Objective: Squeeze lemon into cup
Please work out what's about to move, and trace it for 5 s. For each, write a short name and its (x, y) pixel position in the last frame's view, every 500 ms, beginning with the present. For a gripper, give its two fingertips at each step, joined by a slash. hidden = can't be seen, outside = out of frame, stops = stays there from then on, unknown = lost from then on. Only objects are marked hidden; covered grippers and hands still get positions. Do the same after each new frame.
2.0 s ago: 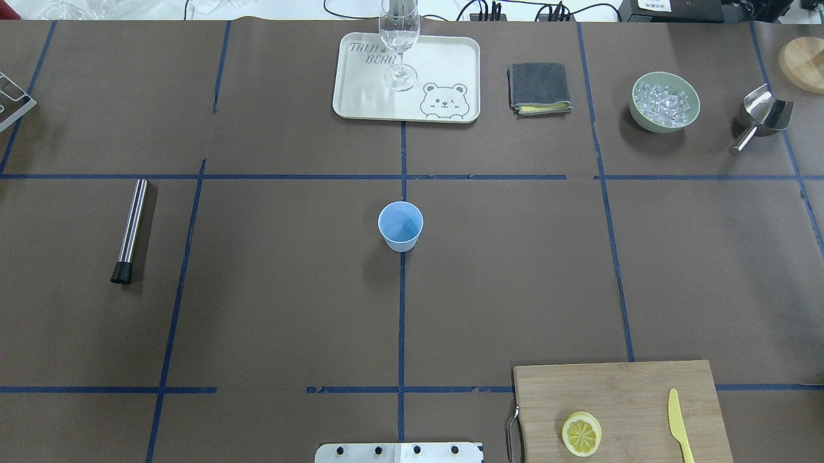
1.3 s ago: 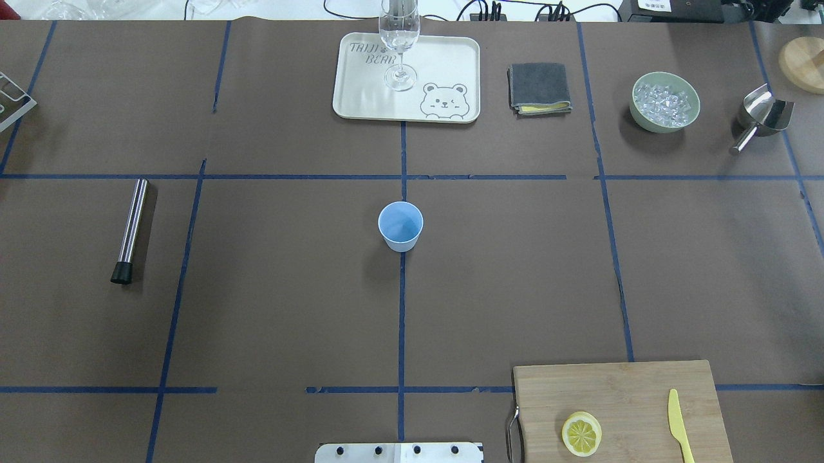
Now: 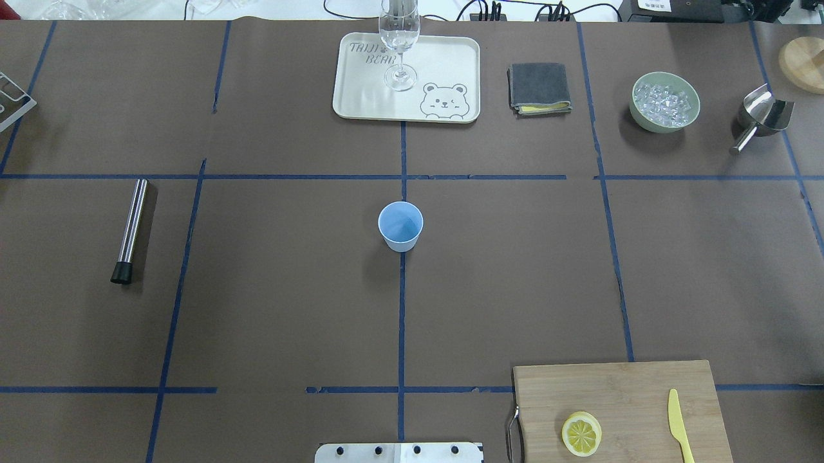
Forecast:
robot's right gripper: outside (743, 250)/(790, 249) (624, 320)/(675, 325) (577, 395)/(631, 408) (568, 436)/(623, 457) (540, 439)/outside (547, 430)/(600, 454) (552, 422)/(604, 447) (554, 422)/(598, 443) (563, 425)/(592, 439) (573, 427)/(590, 435)

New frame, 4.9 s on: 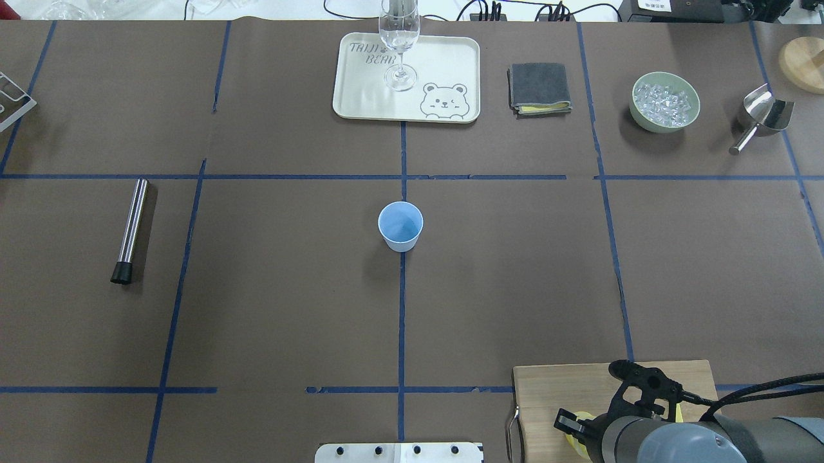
lemon slice: (582, 435) (582, 435) (582, 435) (583, 435) (568, 417) (514, 357) (469, 298) (429, 240) (398, 199) (398, 219) (399, 231)
robot's right gripper: (573, 428)/(590, 436) (575, 426)/(591, 434) (577, 427)/(589, 433) (582, 421)/(593, 426) (569, 419)/(580, 425) (508, 362)/(518, 368) (460, 278)/(469, 284) (418, 211)/(426, 218) (396, 191)/(409, 201) (393, 207)/(409, 220) (394, 220)/(414, 235)

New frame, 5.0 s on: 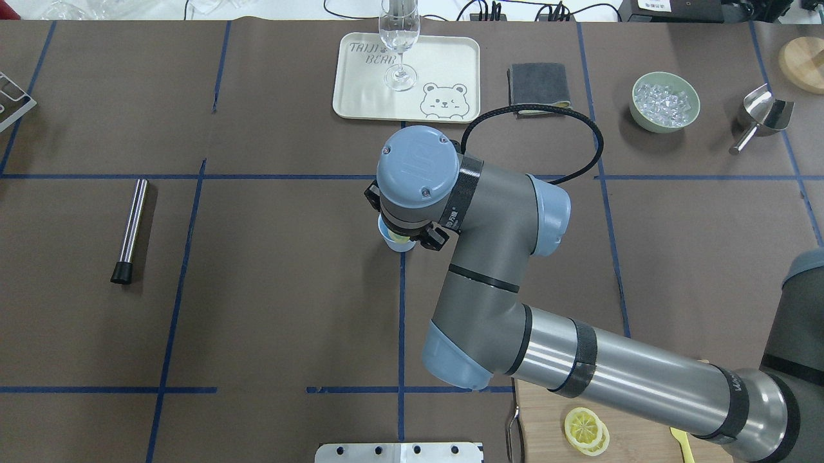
robot's left gripper: outside outside outside outside outside outside outside outside outside outside/(20, 162) (82, 189)/(129, 190)
robot's right gripper: (394, 220)/(414, 235) (390, 214)/(409, 229) (389, 210)/(412, 228) (384, 204)/(418, 231) (411, 191)/(453, 224) (520, 196)/(569, 222) (614, 204)/(667, 217) (705, 202)/(762, 206) (792, 198)/outside (814, 208)/outside (816, 215)/outside

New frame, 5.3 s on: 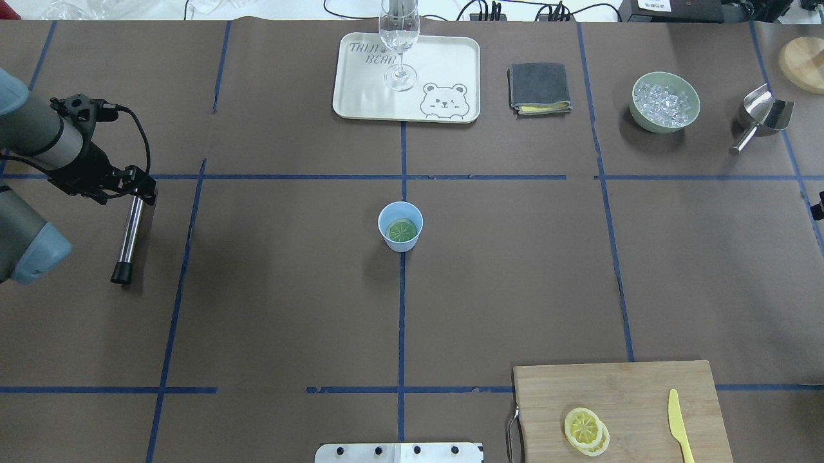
steel muddler with black tip: (131, 232) (131, 232) (131, 232) (131, 232) (131, 232) (131, 232) (130, 232) (135, 220) (184, 186) (240, 149) (297, 112)
robot's left gripper: (108, 201)/(152, 202) (118, 212)/(157, 214) (118, 213)/(151, 215) (123, 213)/(145, 214) (125, 213)/(146, 214) (125, 213)/(146, 214) (128, 214)/(144, 214) (137, 202)/(151, 203) (140, 166)/(156, 168) (186, 111)/(203, 114) (297, 82)/(315, 88)

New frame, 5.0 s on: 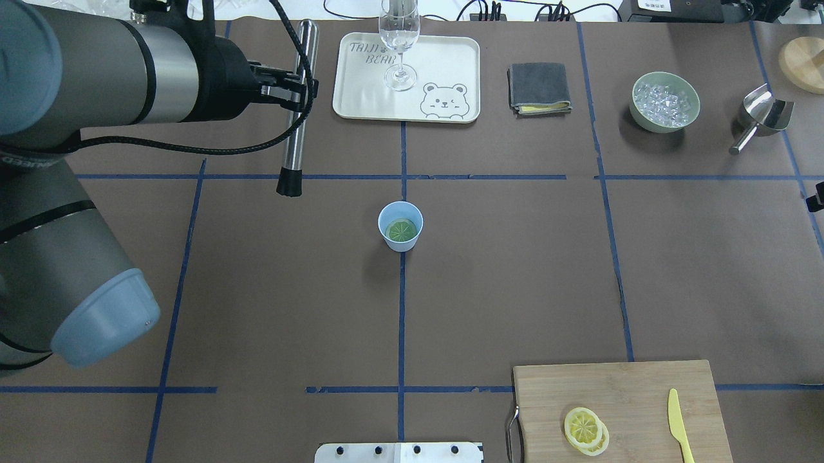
steel muddler with black tip: (299, 111) (325, 136) (351, 161) (367, 172) (379, 176) (389, 181) (392, 187) (392, 192) (396, 186) (405, 164) (393, 137)
robot's left gripper: (300, 81)/(318, 87) (358, 94)/(376, 100) (350, 133)/(367, 138) (350, 158)/(367, 163) (372, 156)/(389, 161) (379, 160)/(396, 165) (383, 167)/(399, 172) (381, 174)/(397, 179) (383, 174)/(399, 179) (404, 153)/(422, 161) (398, 109)/(418, 119)

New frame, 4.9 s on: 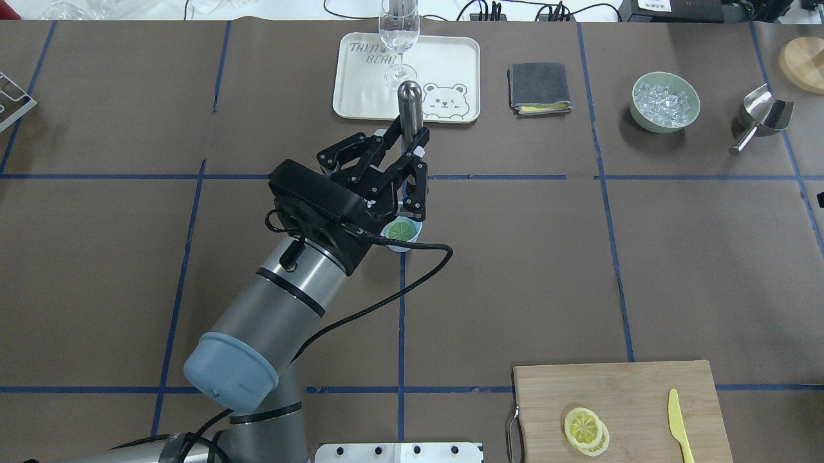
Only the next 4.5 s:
steel muddler with black tip: (412, 148) (335, 103) (258, 58) (174, 81) (124, 134) (103, 186) (83, 239) (93, 248) (100, 254) (102, 256)
robot's left gripper: (404, 120)/(424, 129) (359, 72)/(379, 81) (258, 38)/(277, 47) (170, 38)/(185, 46) (103, 139)/(118, 144) (85, 198)/(101, 201) (82, 220)/(98, 220) (95, 225)/(110, 226) (103, 235)/(118, 236) (104, 236)/(119, 237)

